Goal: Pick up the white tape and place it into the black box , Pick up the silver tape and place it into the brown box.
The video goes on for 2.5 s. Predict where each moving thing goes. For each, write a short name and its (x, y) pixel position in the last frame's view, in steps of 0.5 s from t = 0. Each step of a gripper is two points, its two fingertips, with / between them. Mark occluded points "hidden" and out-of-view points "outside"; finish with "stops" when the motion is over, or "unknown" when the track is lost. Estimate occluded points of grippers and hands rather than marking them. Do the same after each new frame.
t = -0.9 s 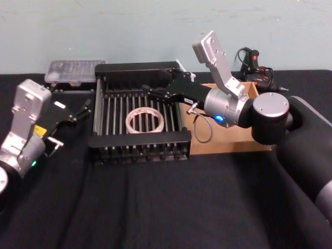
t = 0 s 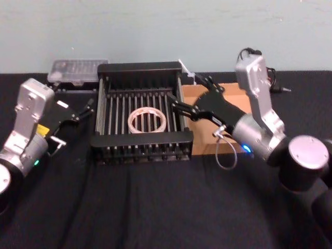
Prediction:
robot's right gripper: (170, 95)/(196, 78) (194, 102)/(223, 89) (215, 112)/(246, 101) (221, 123)/(250, 113) stops

